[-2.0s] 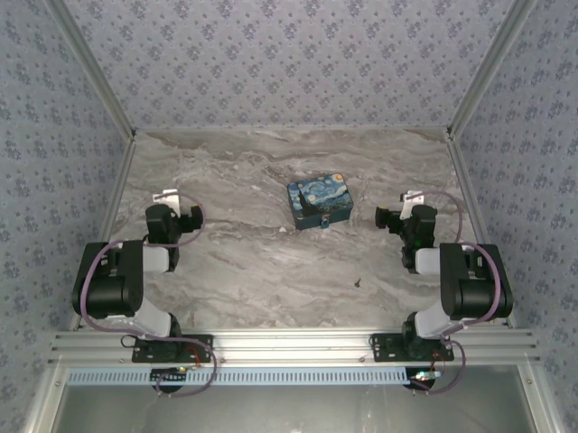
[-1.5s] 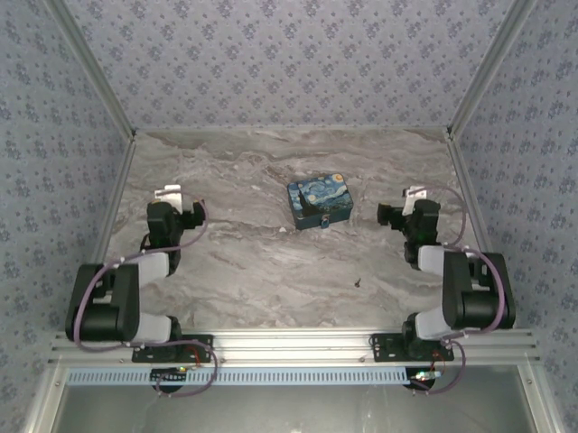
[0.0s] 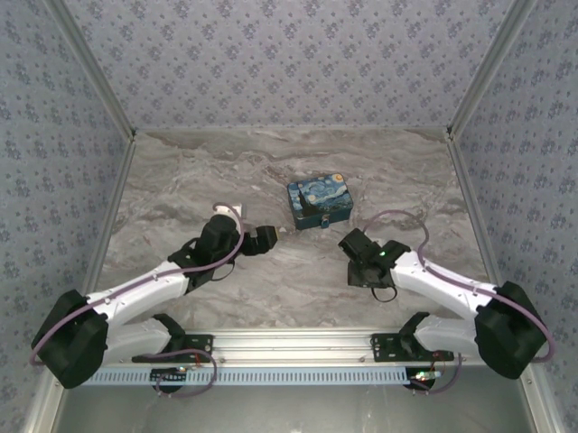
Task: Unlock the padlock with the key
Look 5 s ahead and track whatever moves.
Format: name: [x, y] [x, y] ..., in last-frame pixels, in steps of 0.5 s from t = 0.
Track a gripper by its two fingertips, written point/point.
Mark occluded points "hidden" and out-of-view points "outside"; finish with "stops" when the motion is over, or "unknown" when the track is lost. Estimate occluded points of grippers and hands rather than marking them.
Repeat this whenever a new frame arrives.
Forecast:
robot's left gripper: [247, 232]/[273, 230] [247, 232]/[273, 230] [247, 233]/[273, 230] [244, 233]/[271, 230] [237, 230]/[256, 215] [258, 224]/[268, 207] [268, 232]/[273, 215] [275, 236]/[279, 220] stops
robot's right gripper: [356, 276]/[373, 277] [354, 280]/[366, 280] [355, 282]/[362, 282] [356, 281]/[357, 281] [342, 254]/[343, 254] [307, 235]/[307, 234] [292, 233]/[292, 232] [278, 230]/[278, 229] stops

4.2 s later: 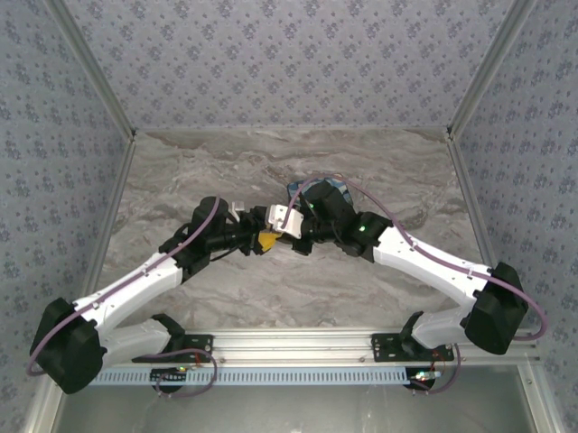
small metal key: hidden hidden hidden hidden hidden hidden hidden hidden [282, 229] [274, 225] [269, 230]
robot's left gripper: [278, 236]/[281, 219] [278, 236]/[281, 217] [278, 239]/[282, 217] [280, 237]/[283, 218] [282, 239]/[283, 222] [284, 239]/[285, 227] [284, 237]/[284, 231] [283, 238]/[283, 237] [271, 249]/[273, 232] [271, 250]/[270, 228] [272, 246]/[270, 225]
robot's right gripper: [274, 233]/[274, 233] [273, 231]/[273, 230] [273, 230]/[274, 229] [274, 232]/[274, 231] [271, 238]/[272, 237] [273, 241]/[273, 240] [273, 242]/[273, 241] [275, 237]/[275, 236] [284, 225]/[285, 224] [276, 222]/[276, 222] [266, 235]/[267, 235]

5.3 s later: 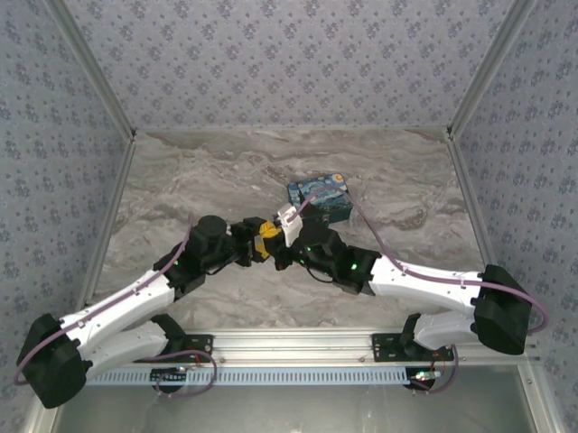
robot's left gripper: [273, 242]/[271, 225] [272, 238]/[271, 230] [271, 234]/[271, 234] [270, 240]/[269, 228] [274, 242]/[273, 226] [277, 238]/[277, 229] [279, 237]/[279, 230] [276, 240]/[276, 230] [276, 240]/[275, 230] [275, 235]/[275, 235] [254, 203]/[254, 203]
robot's right gripper: [263, 236]/[263, 236] [270, 242]/[270, 242] [273, 240]/[274, 240] [286, 233]/[286, 232] [267, 234]/[268, 233] [268, 239]/[269, 239] [270, 239]/[270, 239] [272, 238]/[273, 237] [272, 239]/[272, 238] [272, 239]/[272, 238] [299, 232]/[307, 227]

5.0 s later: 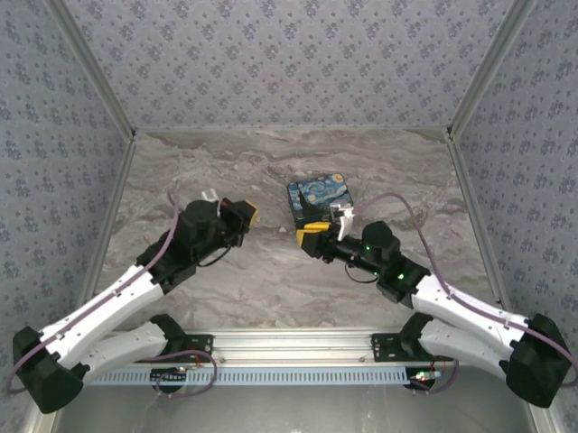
robot's left gripper: [256, 208]/[256, 208] [265, 188]/[266, 188] [272, 184]/[272, 184] [273, 186]/[274, 186] [250, 184]/[262, 180] [231, 210]/[240, 199] [242, 224]/[249, 215] [254, 227]/[260, 218] [259, 228]/[260, 224] [258, 222]/[259, 221] [265, 204]/[265, 204]
robot's right gripper: [297, 233]/[305, 228] [290, 224]/[295, 214] [273, 212]/[277, 204] [268, 207]/[270, 203] [268, 214]/[268, 214] [280, 233]/[280, 232] [272, 232]/[272, 231] [267, 231]/[267, 230] [265, 229]/[265, 229] [276, 236]/[283, 223] [293, 232]/[301, 218]

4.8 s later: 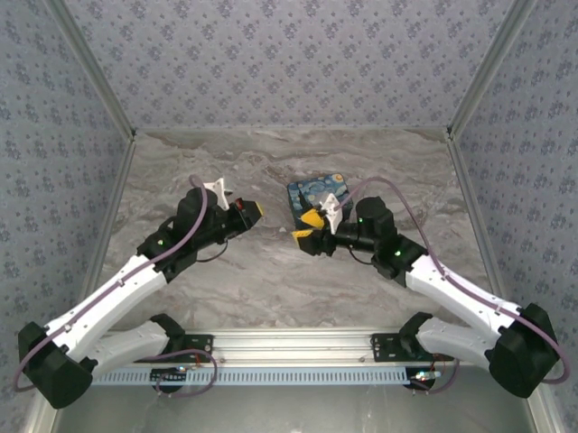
small metal key: hidden [276, 204] [280, 207] hidden hidden [307, 218] [323, 211] [343, 202] [362, 196] [379, 206] [389, 214]
robot's left gripper: [261, 208]/[261, 208] [274, 204]/[274, 204] [277, 205]/[278, 205] [278, 206]/[278, 206] [278, 205]/[278, 205] [252, 192]/[269, 197] [249, 214]/[276, 215] [264, 219]/[291, 218] [309, 195]/[335, 196] [333, 192]/[359, 195] [342, 198]/[369, 206]
robot's right gripper: [293, 235]/[302, 220] [292, 226]/[296, 212] [279, 221]/[281, 210] [276, 219]/[276, 213] [276, 217]/[276, 217] [301, 220]/[301, 220] [353, 229]/[354, 229] [365, 224]/[365, 224] [364, 202]/[364, 202] [384, 213]/[384, 213] [393, 223]/[393, 224]

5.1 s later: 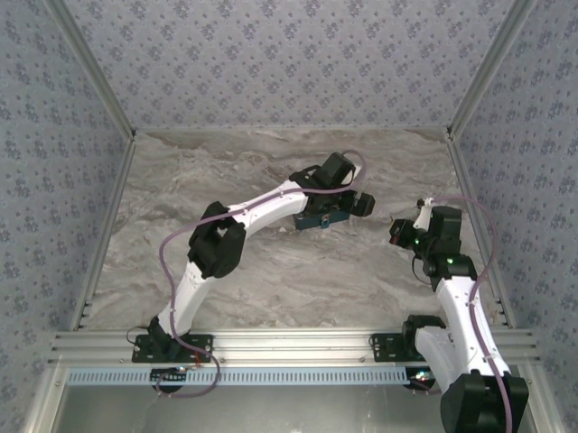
blue Starry Night tin box: [320, 201] [308, 211] [296, 221] [294, 223] [294, 223] [294, 223] [294, 223] [295, 222] [296, 220] stops
small blue padlock: [324, 223] [307, 233] [289, 243] [285, 244] [285, 244] [285, 244] [285, 244] hidden hidden hidden hidden
robot's left gripper: [341, 199]/[368, 207] [331, 209]/[357, 219] [313, 229]/[340, 239] [284, 226]/[312, 236] [248, 238]/[275, 248] [261, 246]/[281, 252] [274, 244]/[291, 248] [279, 242]/[293, 246] [285, 240]/[297, 243] stops
robot's right gripper: [393, 224]/[394, 225] [394, 227]/[394, 227] [393, 227]/[394, 228] [367, 229]/[367, 229] [334, 230]/[335, 230] [313, 224]/[313, 224] stops

